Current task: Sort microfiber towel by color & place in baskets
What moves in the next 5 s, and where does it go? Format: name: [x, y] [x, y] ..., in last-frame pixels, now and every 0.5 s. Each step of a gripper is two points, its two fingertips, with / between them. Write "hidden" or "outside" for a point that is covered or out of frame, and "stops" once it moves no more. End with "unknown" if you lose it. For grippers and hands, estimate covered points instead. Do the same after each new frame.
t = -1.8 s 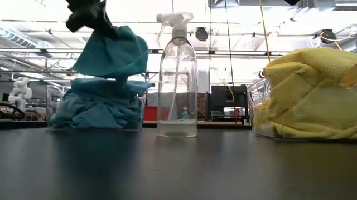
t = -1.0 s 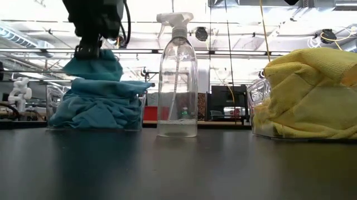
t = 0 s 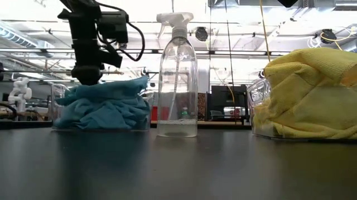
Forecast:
blue microfiber towel: hidden hidden hidden hidden hidden hidden hidden hidden [344, 52] [326, 39] [324, 124]
yellow microfiber towel: hidden hidden hidden hidden hidden hidden hidden hidden [351, 141] [350, 141] [341, 139]
yellow microfiber towel: [313, 64] [313, 64] [313, 64] [313, 64] [313, 64] [313, 64] [313, 64] [313, 64] [312, 59] [307, 59] [301, 78]
robot's left gripper: [96, 99]/[96, 99] [95, 108]/[95, 108] [89, 99]/[88, 100] [101, 68]/[100, 64] [117, 35]/[114, 27] outside outside outside outside outside outside

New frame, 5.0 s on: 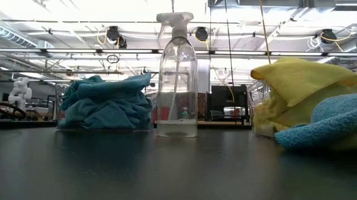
blue microfiber towel: [324, 124] [324, 124] [324, 124] [316, 75] [283, 35] [242, 7] hidden hidden [244, 3] [209, 1] [168, 20]
yellow microfiber towel: [301, 78] [301, 78] [301, 78] [301, 78] [298, 77] [294, 77] stops

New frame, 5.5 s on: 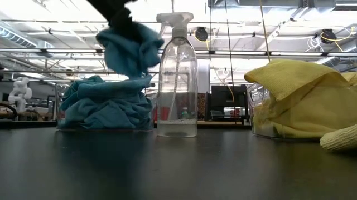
blue microfiber towel: [92, 87] [92, 90] [89, 97] hidden hidden hidden hidden hidden hidden hidden hidden
blue microfiber towel: [130, 49] [116, 77] [110, 93] [109, 86] [107, 80] [106, 76] stops
yellow microfiber towel: [341, 139] [341, 139] [341, 139] [341, 139] [341, 139] [341, 139] [341, 139] [341, 139] [341, 140] [335, 132] [320, 97]
clear basket of blue towels: [106, 108] [106, 108] [106, 108] [102, 107] [98, 107] stops
robot's left gripper: [142, 39]/[142, 39] [126, 81]/[126, 81] [117, 113]/[117, 113] [116, 114]/[116, 114] [117, 78]/[117, 75] [115, 35]/[114, 28] outside outside outside outside outside
robot's right gripper: outside outside outside outside outside outside outside outside outside outside [339, 98]/[338, 98]

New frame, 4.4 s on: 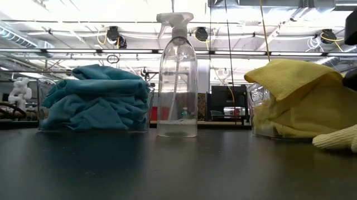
yellow microfiber towel: [338, 139] [323, 104] [308, 60] [301, 69] [279, 61] [281, 43] [284, 24] [293, 14] [306, 28] [314, 42] [319, 56]
yellow microfiber towel: [292, 77] [287, 78] [284, 79] stops
robot's right gripper: outside [348, 113]/[346, 113] [300, 28]/[299, 28] outside outside outside outside outside outside [316, 16]/[316, 16] [321, 46]/[321, 46]

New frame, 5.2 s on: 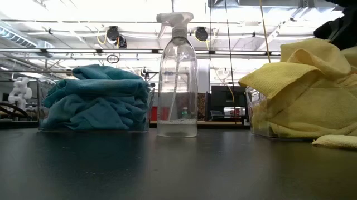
yellow microfiber towel: [320, 61] [325, 73] [328, 82] [328, 81] [327, 75] [325, 70] stops
robot's left gripper: outside outside outside outside outside outside outside outside outside outside [160, 13]/outside
robot's right gripper: [322, 54]/[322, 54] [322, 94]/[322, 94] [321, 122]/[321, 122] [323, 118]/[322, 118] [320, 61]/[313, 69] [350, 57]/[341, 67] outside/[352, 44] outside outside outside outside

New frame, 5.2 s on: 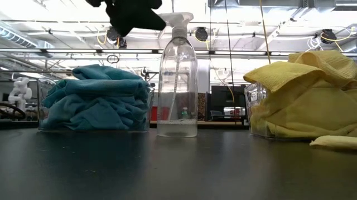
yellow microfiber towel: [325, 68] [325, 68] [325, 68] [325, 69] [326, 73] [327, 80] [327, 85] [326, 81] [325, 78] [324, 75] [324, 75]
yellow microfiber towel: [336, 143] [336, 100] [331, 59] [310, 36] [316, 54] [319, 66] [319, 73] [320, 67] [319, 62] [318, 58] [318, 58]
yellow microfiber towel: [284, 75] [284, 75] [284, 75] [284, 75] [284, 76] [284, 75] [284, 73] [282, 71] [278, 70] [276, 68] [276, 68]
robot's left gripper: [164, 25]/[159, 4] [178, 6]/outside outside [190, 0]/outside [189, 1]/outside [192, 8]/outside [192, 5]/outside [191, 4]/outside outside outside outside
robot's right gripper: outside outside outside [308, 9]/[308, 9] [320, 60]/[320, 60] [323, 107]/[323, 107] [325, 124]/[326, 123] [319, 98]/[320, 97] [311, 52]/[310, 55] [317, 20]/[312, 26] outside/[313, 2]

